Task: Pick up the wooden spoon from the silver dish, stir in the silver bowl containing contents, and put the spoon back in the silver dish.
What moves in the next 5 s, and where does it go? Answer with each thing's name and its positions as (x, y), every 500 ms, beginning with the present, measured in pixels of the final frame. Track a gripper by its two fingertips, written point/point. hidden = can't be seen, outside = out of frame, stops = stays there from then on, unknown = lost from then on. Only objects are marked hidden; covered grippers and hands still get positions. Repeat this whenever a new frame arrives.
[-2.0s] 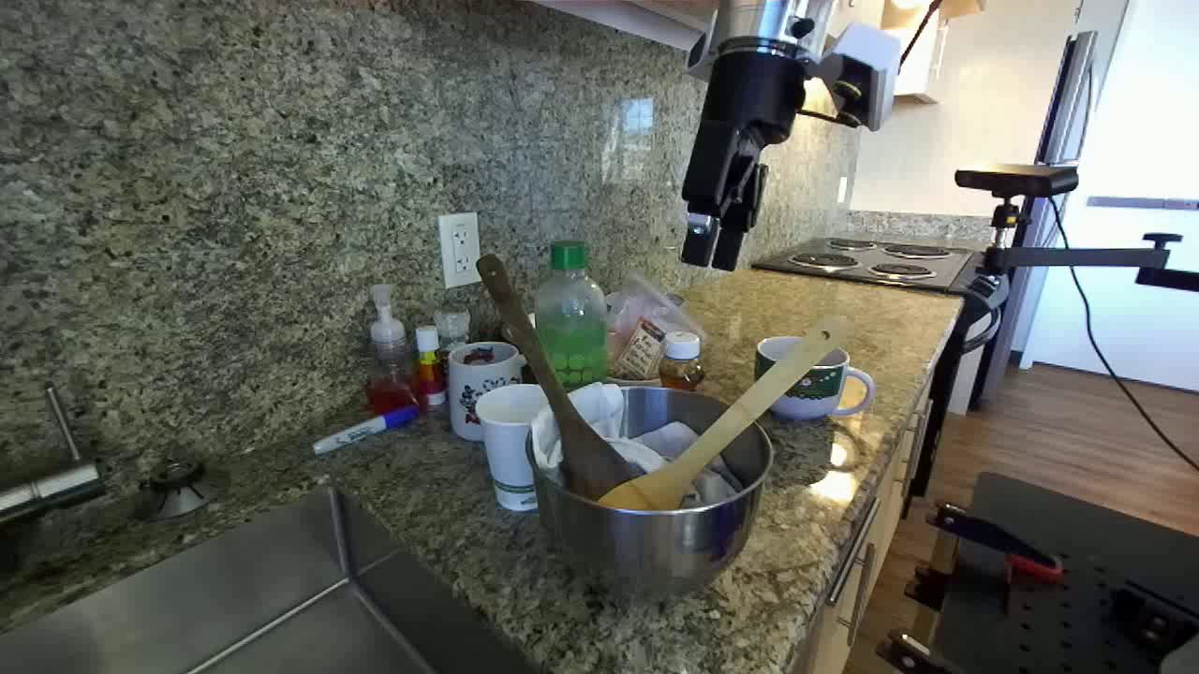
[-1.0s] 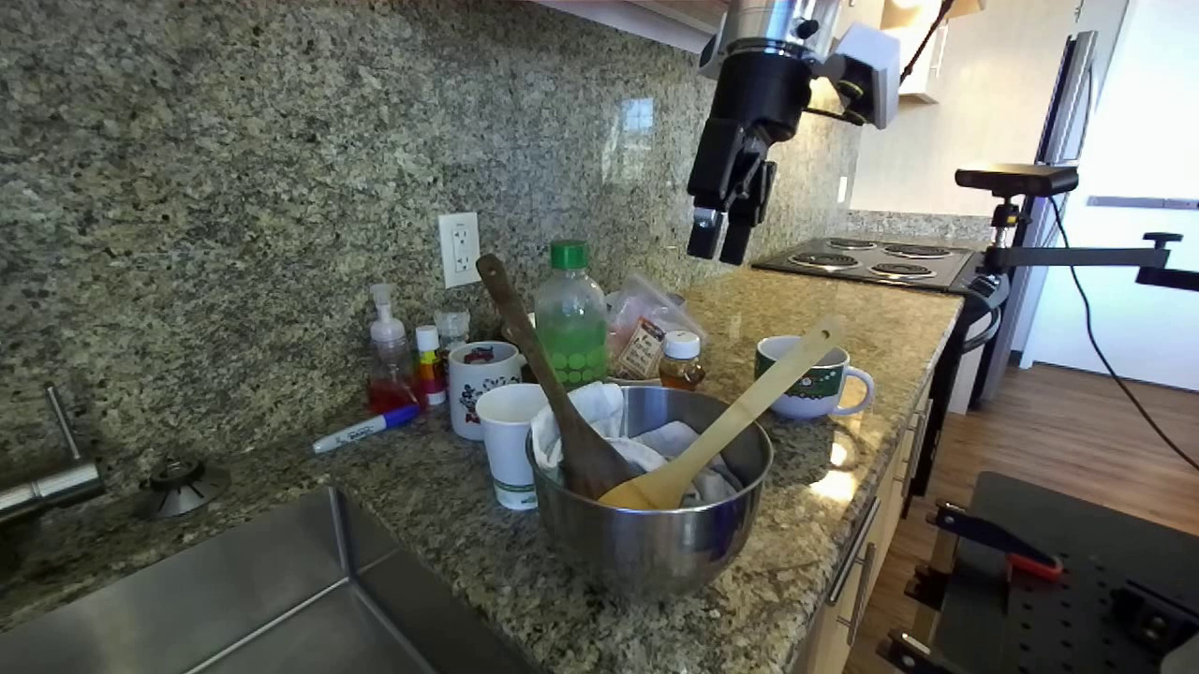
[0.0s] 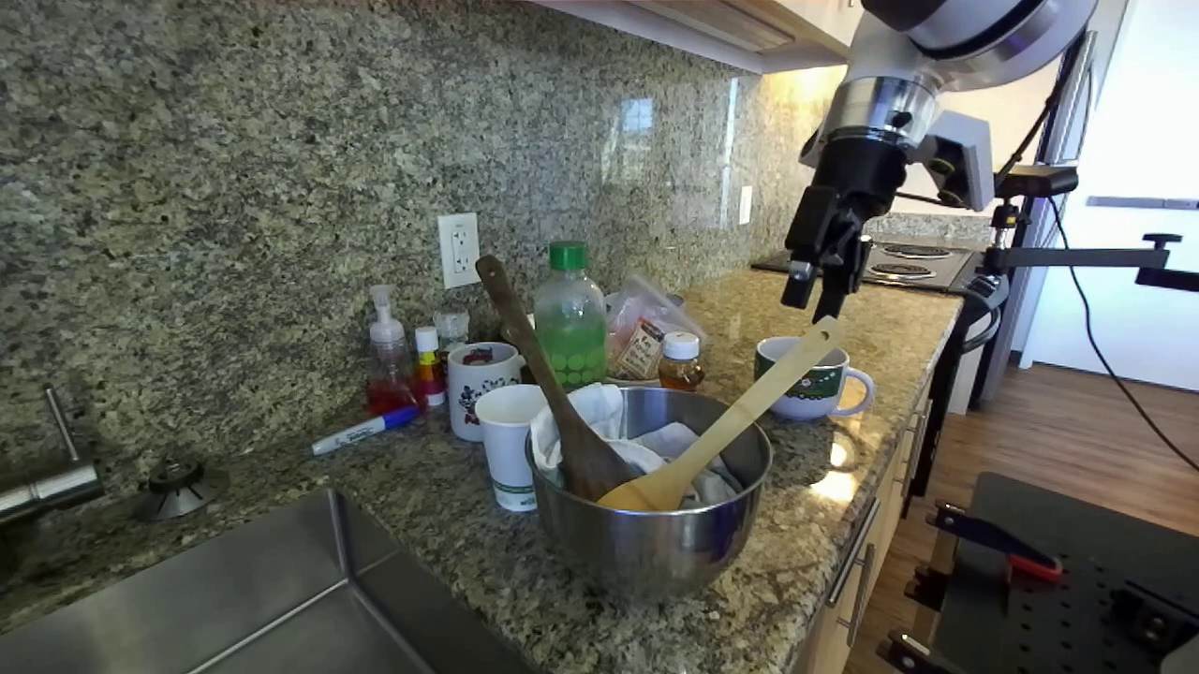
light wooden spoon with hole: (708, 436) (708, 436) (708, 436) (708, 436) (708, 436) (708, 436) (708, 437) (707, 439) (705, 441) (700, 425) (696, 380)
gripper: (821, 325)/(795, 306) (807, 332)/(793, 304) (782, 352)/(779, 320) (777, 376)/(778, 344) (778, 379)/(780, 346) (797, 383)/(807, 349) (799, 372)/(813, 341) (795, 370)/(801, 357) (795, 366)/(796, 362) (787, 346)/(789, 344) (782, 284)/(783, 282)

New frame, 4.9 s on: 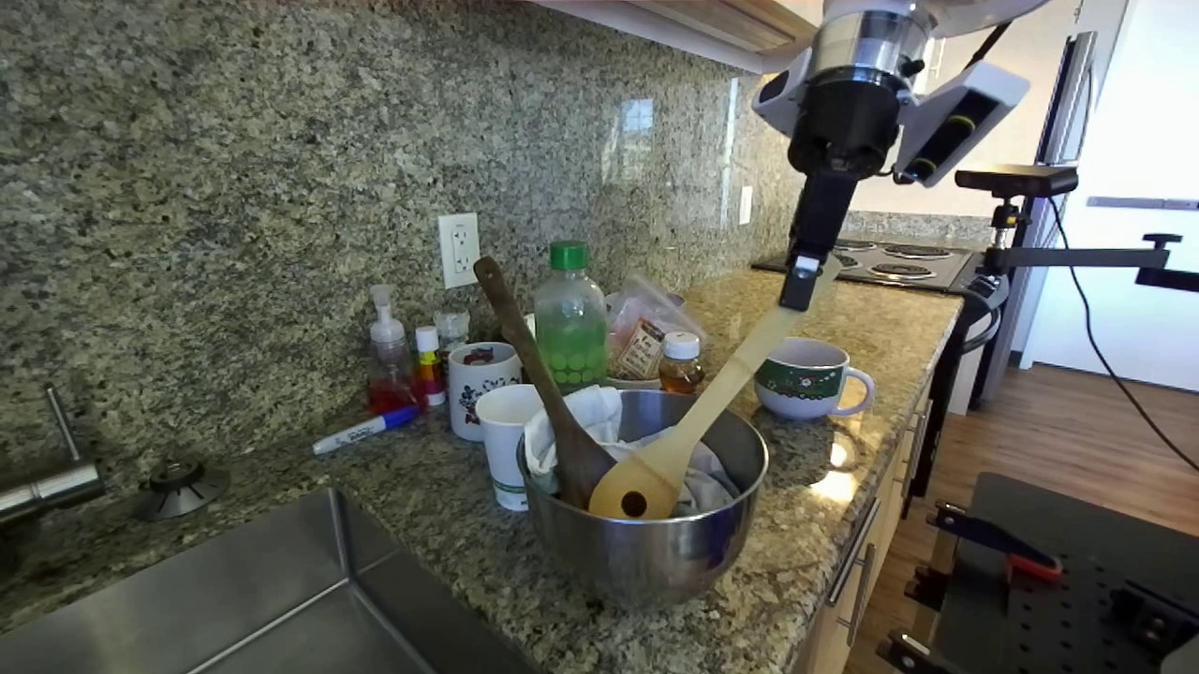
light wooden spoon with hole: (702, 404) (679, 314) (671, 238) (671, 175) (657, 153) (640, 141) (608, 187) (603, 249) (601, 283) (593, 297) (588, 298)
large steel mixing bowl: (641, 496) (633, 485) (622, 478) stops
dark wooden spatula: (551, 403) (596, 392) (631, 389) (644, 389) stops
white cloth: (624, 453) (635, 444) (647, 437) stops
gripper: (790, 307)/(791, 305) (754, 221)/(755, 219) (741, 156)/(740, 154) (735, 96)/(732, 93) (735, 60)/(732, 57) (702, 72)/(698, 70) (648, 140)/(643, 140) (642, 204)/(638, 205) (644, 240)/(640, 242) (631, 262)/(627, 264) (627, 260)/(623, 262)

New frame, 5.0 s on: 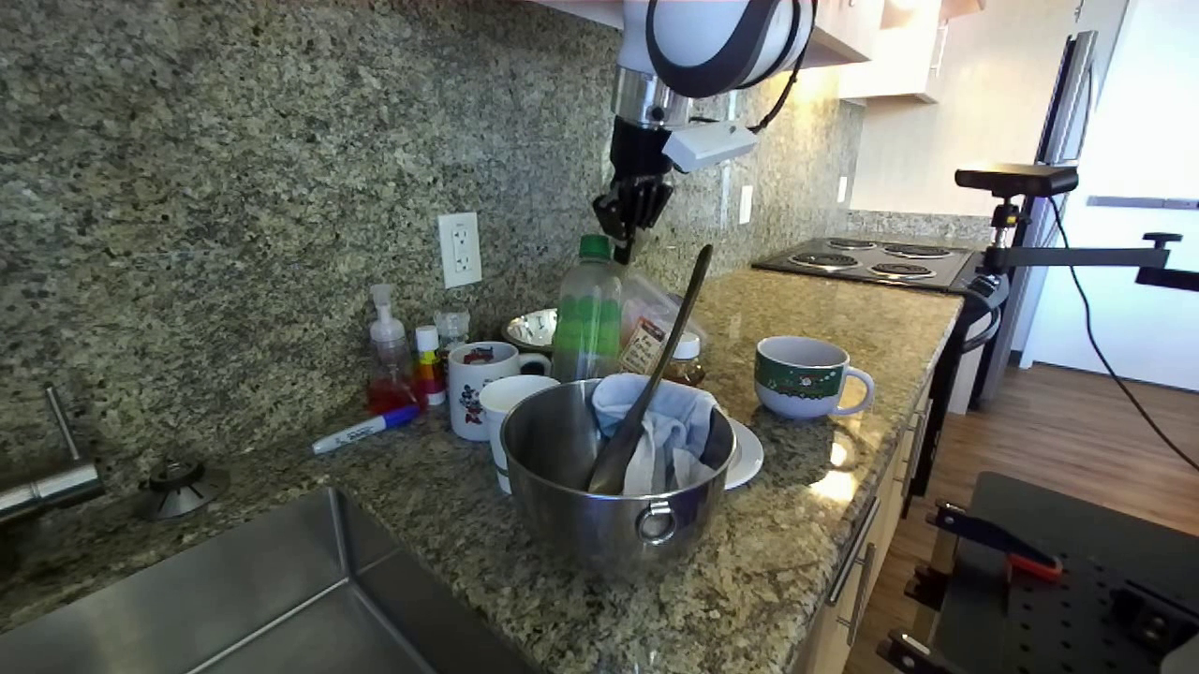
green-capped plastic bottle: (586, 330) (586, 330) (585, 330) (585, 330) (584, 330) (581, 335) (578, 342) (575, 349) stops
gripper: (627, 260)/(623, 262) (647, 259)/(643, 262) (644, 263)/(640, 265) (626, 264)/(622, 265) (619, 266)/(615, 267) (652, 257)/(648, 259) (654, 263)/(650, 265) (621, 266)/(617, 268) (650, 264)/(646, 267) (649, 264)/(645, 266) (632, 263)/(628, 265)

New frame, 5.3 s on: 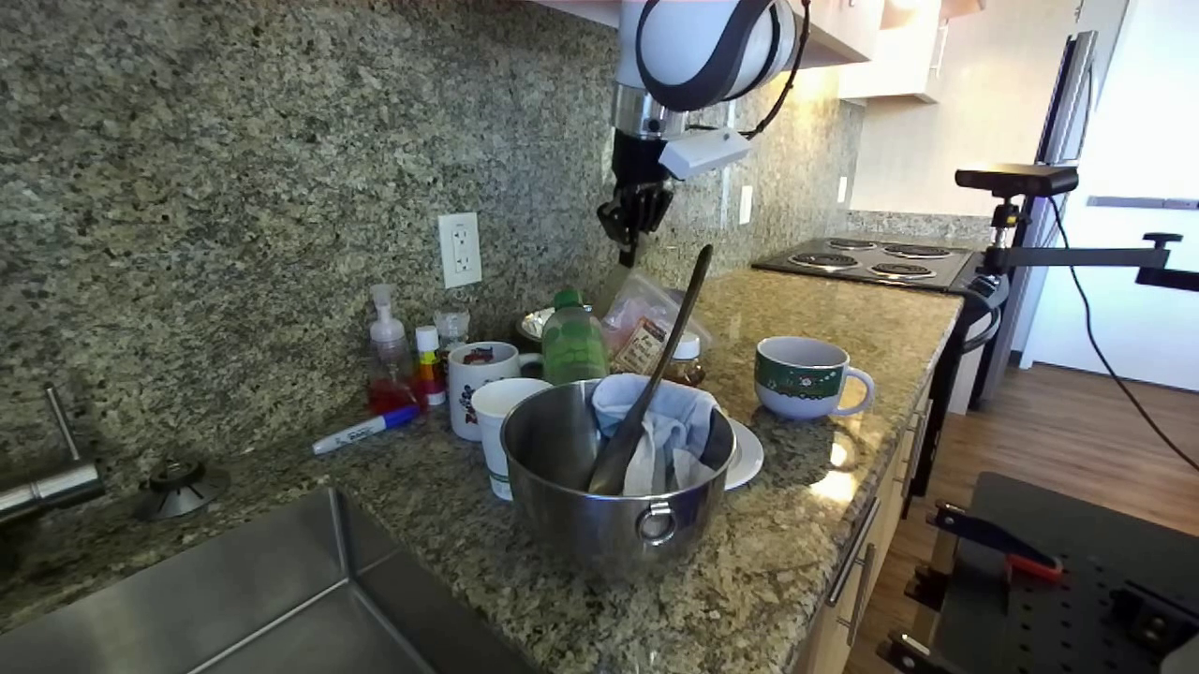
light wooden spoon with hole: (596, 300) (605, 301) (607, 301) (617, 289) (627, 276) (640, 252) (655, 207) (670, 196) (697, 238) (723, 280) (703, 355)
gripper: (632, 263)/(628, 265) (642, 266)/(639, 269) (646, 265)/(642, 268) (639, 262)/(635, 264) (666, 248)/(662, 250) (687, 210)/(682, 212) (711, 160)/(705, 160) (722, 135)/(717, 133) (758, 152)/(755, 147) (807, 179)/(805, 174) (777, 249)/(776, 245)

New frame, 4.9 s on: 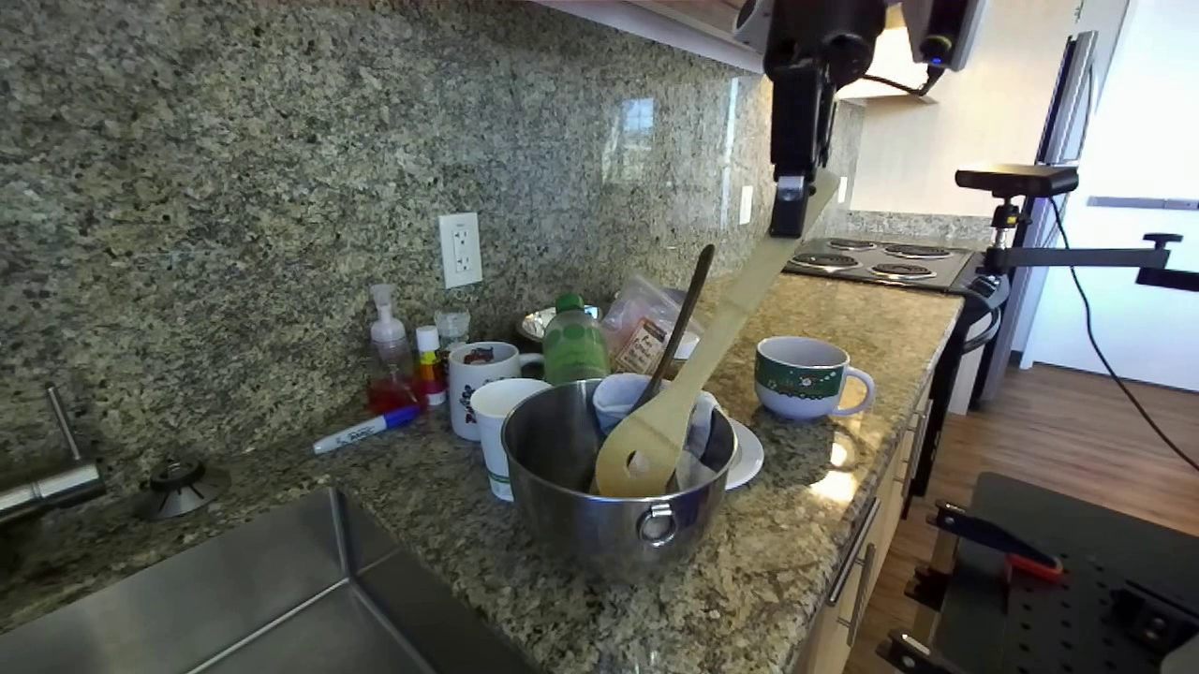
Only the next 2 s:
light wooden spoon with hole: (706, 348) (689, 394) (714, 429) stops
dark wooden spatula: (646, 389) (664, 386) (676, 389) stops
gripper: (785, 239)/(783, 235) (745, 295)/(743, 293) (736, 307)/(724, 300) (731, 292)/(707, 276) (733, 228)/(701, 214)

